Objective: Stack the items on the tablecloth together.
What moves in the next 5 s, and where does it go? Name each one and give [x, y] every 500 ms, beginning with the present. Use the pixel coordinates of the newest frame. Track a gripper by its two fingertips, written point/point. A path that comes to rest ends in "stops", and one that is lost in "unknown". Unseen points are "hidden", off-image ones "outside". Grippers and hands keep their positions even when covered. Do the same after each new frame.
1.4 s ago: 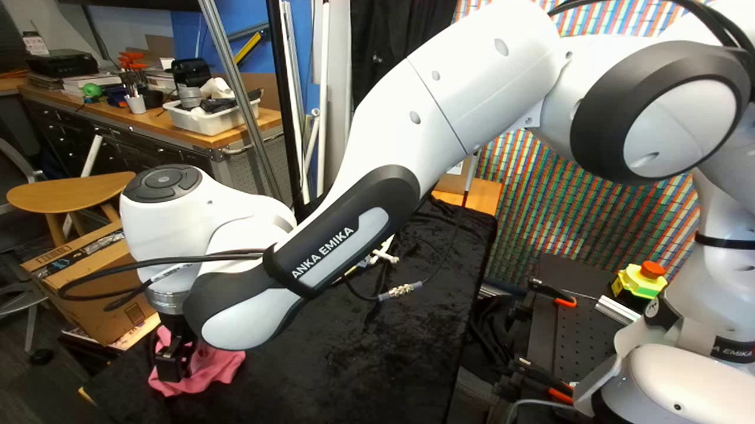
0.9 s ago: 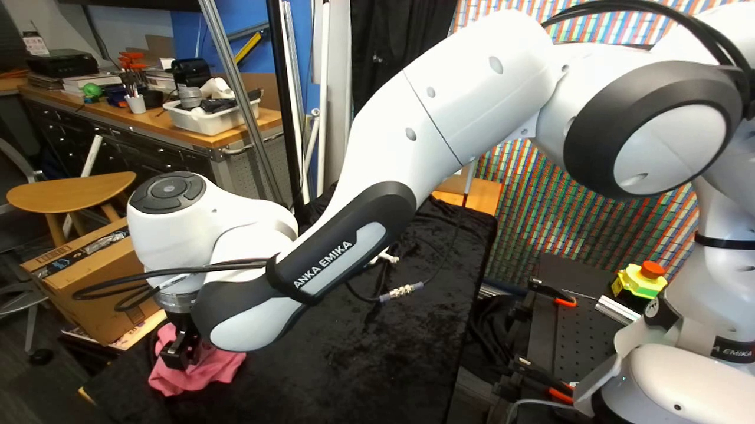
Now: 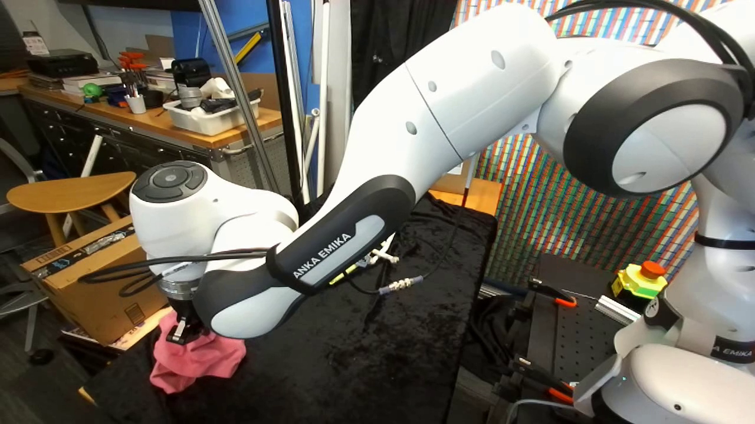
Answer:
pink cloth: [196, 353] [193, 320] [241, 245] [312, 204] [351, 211] [359, 216] [363, 220] [370, 226] [382, 234] [388, 238] [388, 238]
gripper: [207, 324]/[203, 329] [205, 282]/[201, 287] [252, 211]/[249, 215] [326, 176]/[322, 178] [368, 185]/[365, 187] [380, 197]/[374, 201] [388, 192]/[366, 206] [394, 178]/[366, 194] [399, 170]/[370, 188] [420, 184]/[400, 205] [469, 171]/[455, 189]

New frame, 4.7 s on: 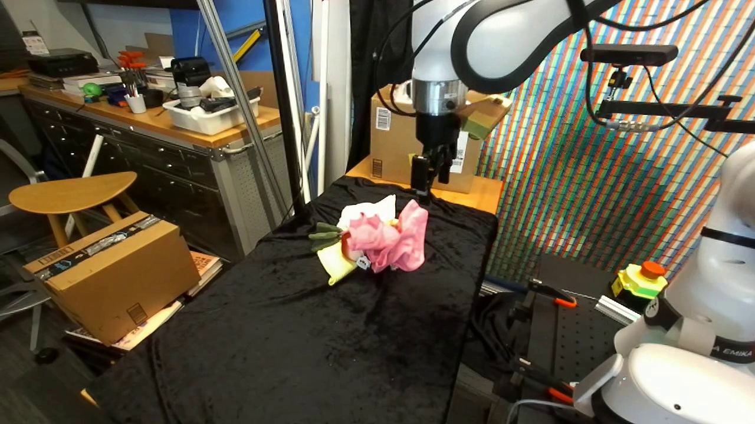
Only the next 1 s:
gripper: [442, 181]/[424, 202] [489, 159]/[478, 176] [513, 146]/[503, 160]

